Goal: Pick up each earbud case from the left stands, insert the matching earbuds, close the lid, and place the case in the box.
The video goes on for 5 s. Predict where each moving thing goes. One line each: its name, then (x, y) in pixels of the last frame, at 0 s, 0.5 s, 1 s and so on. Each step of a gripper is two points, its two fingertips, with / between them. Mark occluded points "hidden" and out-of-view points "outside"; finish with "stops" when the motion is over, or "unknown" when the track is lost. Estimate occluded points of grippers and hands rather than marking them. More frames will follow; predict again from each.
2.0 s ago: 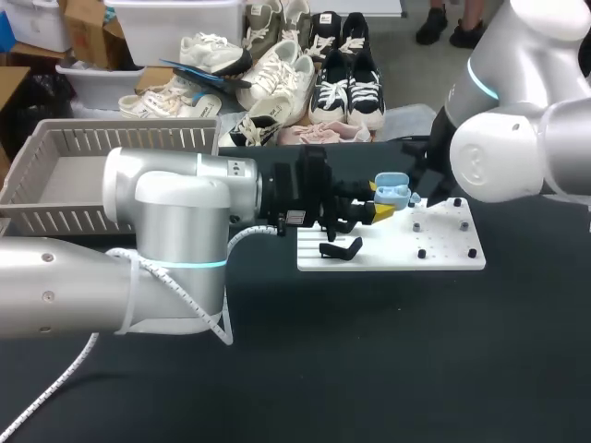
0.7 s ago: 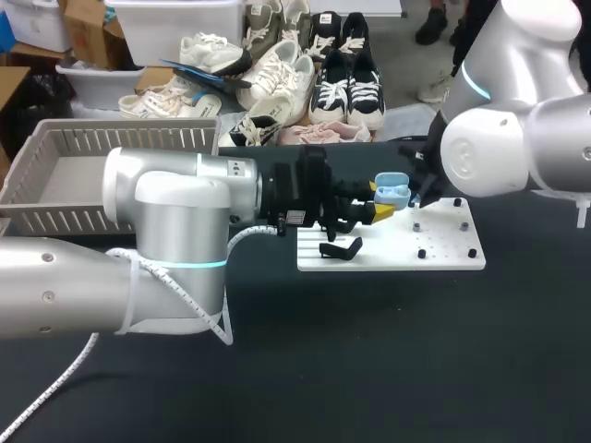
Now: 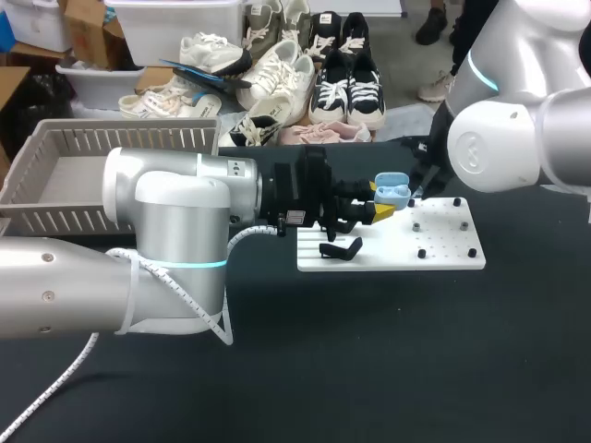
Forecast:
light blue earbud: (417, 193) (438, 198) (457, 208) hidden (407, 189) (404, 189) (398, 190) (395, 190) stops
robot's right gripper: (415, 193)/(423, 196) (431, 197)/(440, 199) (451, 210)/(461, 212) (452, 222)/(461, 220) (422, 197)/(430, 194) (391, 176)/(399, 172) (391, 182)/(399, 178) (389, 188)/(397, 184) stops

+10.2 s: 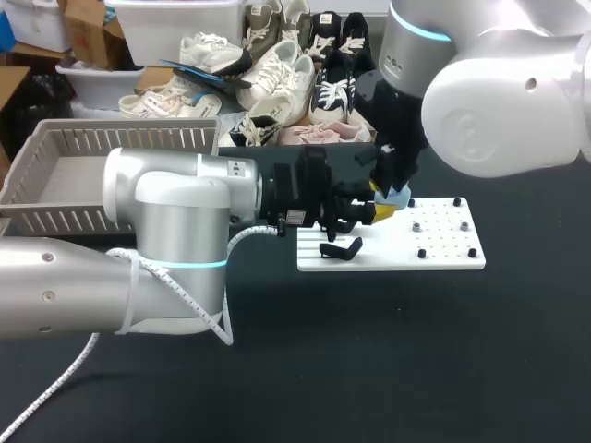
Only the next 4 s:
light blue earbud case: (392, 191) (392, 191) (392, 191) (392, 191) (392, 192) (392, 195) (392, 195) (326, 168) (239, 151)
robot's left gripper: (389, 195)/(392, 208) (389, 195)/(392, 208) (389, 195)/(392, 208) (389, 195)/(392, 208) (389, 195)/(392, 208) (389, 195)/(392, 208) (388, 194)/(391, 207) (327, 165)/(330, 178) (234, 149)/(238, 162)
robot's right gripper: (384, 192)/(393, 188) (379, 187)/(394, 179) (392, 162)/(410, 156) (394, 162)/(411, 156) (393, 169)/(408, 165) (393, 175)/(409, 170) (402, 161)/(421, 158) (404, 165)/(423, 164) (384, 158)/(405, 159)

